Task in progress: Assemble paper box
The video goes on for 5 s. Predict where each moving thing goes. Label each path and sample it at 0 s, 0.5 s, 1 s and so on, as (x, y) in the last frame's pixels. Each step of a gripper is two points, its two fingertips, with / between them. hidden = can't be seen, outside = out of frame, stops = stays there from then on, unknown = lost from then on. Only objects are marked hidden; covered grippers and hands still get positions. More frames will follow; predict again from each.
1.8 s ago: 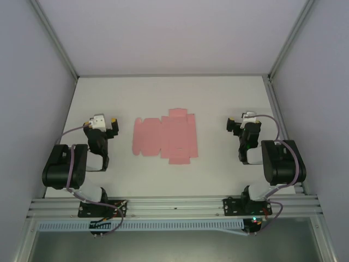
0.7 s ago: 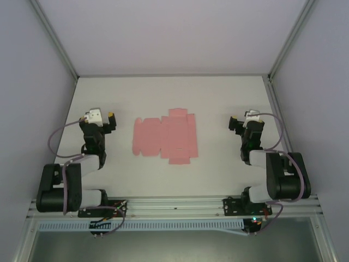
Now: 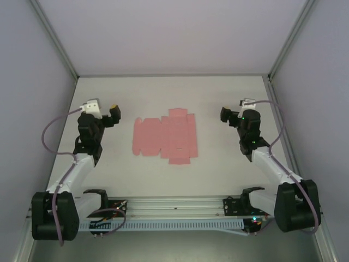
pink paper box: (167, 136) (167, 136) (167, 136) (167, 136) (168, 136) (169, 136) (172, 136) (176, 135) (178, 135) (177, 136) (175, 135)
robot's left gripper: (95, 108)/(114, 105) (125, 116)/(142, 114) (128, 127)/(144, 124) (127, 123)/(143, 120) (137, 117)/(148, 117) (143, 121)/(146, 121) (144, 120)/(144, 120) (149, 115)/(149, 115) (153, 117)/(153, 117) (152, 116)/(152, 116) (140, 107)/(154, 119)
robot's right gripper: (227, 107)/(246, 109) (186, 119)/(198, 119) (186, 131)/(194, 132) (187, 130)/(194, 130) (187, 130)/(193, 130) (188, 130)/(194, 130) (190, 131)/(197, 131) (198, 124)/(209, 125) (198, 128)/(207, 128) (199, 132)/(199, 132) (198, 127)/(198, 127)

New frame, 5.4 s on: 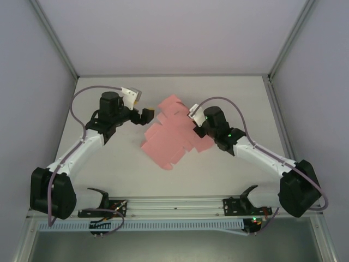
robot's left gripper: (138, 101)/(154, 109) (143, 98)/(158, 102) (153, 98)/(169, 104) (161, 102)/(178, 109) (156, 102)/(175, 108) (130, 97)/(149, 99) (126, 91)/(144, 91) (135, 101)/(151, 102) (144, 113)/(157, 116) (151, 115)/(166, 122) (151, 113)/(169, 122)
robot's right gripper: (195, 117)/(195, 117) (191, 116)/(191, 116) (190, 116)/(191, 116) (189, 118)/(189, 117) (188, 118)/(188, 117) (189, 118)/(189, 118) (188, 119)/(188, 119) (189, 118)/(189, 118) (190, 118)/(190, 118) (192, 118)/(192, 118) (192, 121)/(192, 121)

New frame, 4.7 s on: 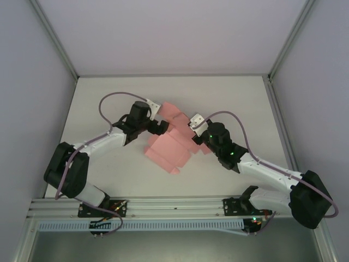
pink paper box: (176, 138) (175, 137) (175, 141) (176, 145) (176, 144) (177, 143) (179, 142) (180, 147) (180, 150) (178, 152) (175, 153)
robot's left gripper: (150, 114)/(167, 122) (149, 112)/(167, 120) (120, 105)/(140, 106) (120, 110)/(137, 108) (128, 102)/(144, 101) (144, 119)/(157, 121) (148, 127)/(161, 131) (154, 128)/(163, 134) (160, 128)/(168, 135) (166, 130)/(172, 136) (170, 131)/(171, 132)
robot's right gripper: (192, 120)/(192, 120) (192, 121)/(192, 121) (183, 121)/(183, 120) (172, 125)/(172, 125) (171, 123)/(171, 123) (173, 121)/(173, 121) (175, 123)/(175, 123) (178, 124)/(178, 124) (180, 128)/(180, 128) (179, 130)/(179, 130) (180, 132)/(180, 132)

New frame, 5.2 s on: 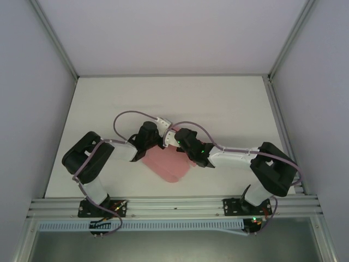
pink paper box: (174, 153) (172, 152) (170, 152) (170, 153) (169, 152) (168, 143) (168, 138) (168, 138) (166, 137) stops
robot's left gripper: (170, 131)/(170, 131) (162, 128)/(162, 128) (163, 130)/(163, 130) (163, 131)/(165, 132) (162, 131)/(162, 131) (156, 119)/(157, 119) (155, 119)/(155, 119) (153, 118)/(154, 119) (152, 116)/(153, 116) stops
robot's right gripper: (179, 132)/(179, 132) (178, 134)/(180, 129) (182, 116)/(201, 105) (173, 123)/(190, 114) (169, 123)/(187, 114) (186, 118)/(207, 114) (185, 122)/(205, 118) (194, 123)/(215, 121) (199, 136)/(218, 134) (190, 126)/(210, 123) (184, 123)/(203, 119)

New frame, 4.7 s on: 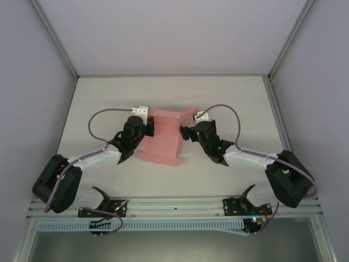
robot's left gripper: (151, 117)/(152, 117) (150, 117)/(150, 117) (151, 115)/(151, 116) (151, 116)/(152, 116) (147, 116)/(148, 116) (149, 116)/(149, 116) (151, 117)/(151, 118) (151, 115)/(151, 115) (153, 115)/(153, 115) (155, 110)/(155, 110) (165, 110)/(165, 111)
robot's right gripper: (184, 125)/(204, 120) (192, 124)/(212, 120) (222, 117)/(243, 120) (190, 126)/(206, 121) (175, 128)/(190, 121) (179, 129)/(193, 121) (174, 126)/(184, 120) (184, 113)/(185, 113) (187, 113)/(190, 112) (170, 121)/(188, 115) (205, 120)/(223, 123)

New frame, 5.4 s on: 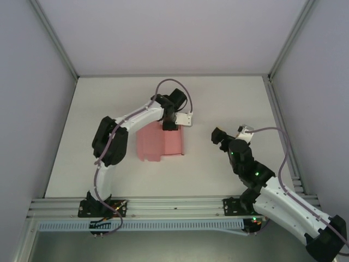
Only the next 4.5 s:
pink paper box: (160, 140) (168, 140) (168, 137) (168, 130) (167, 123) (170, 127) (173, 127) (173, 127) (173, 122) (173, 115)
robot's left gripper: (174, 124)/(174, 125) (178, 115)/(178, 133) (138, 85)/(158, 95) (118, 105)/(138, 105) (115, 105)/(135, 105) (121, 107)/(140, 107) (139, 109)/(155, 114) (152, 115)/(156, 118) (157, 115)/(157, 115) (159, 104)/(159, 104)
robot's right gripper: (219, 127)/(236, 134) (216, 130)/(235, 134) (178, 126)/(194, 116) (166, 132)/(176, 121) (178, 125)/(179, 125) (184, 137)/(185, 137) (180, 120)/(199, 119) (184, 116)/(194, 111) (188, 115)/(189, 114) (185, 103)/(186, 103)

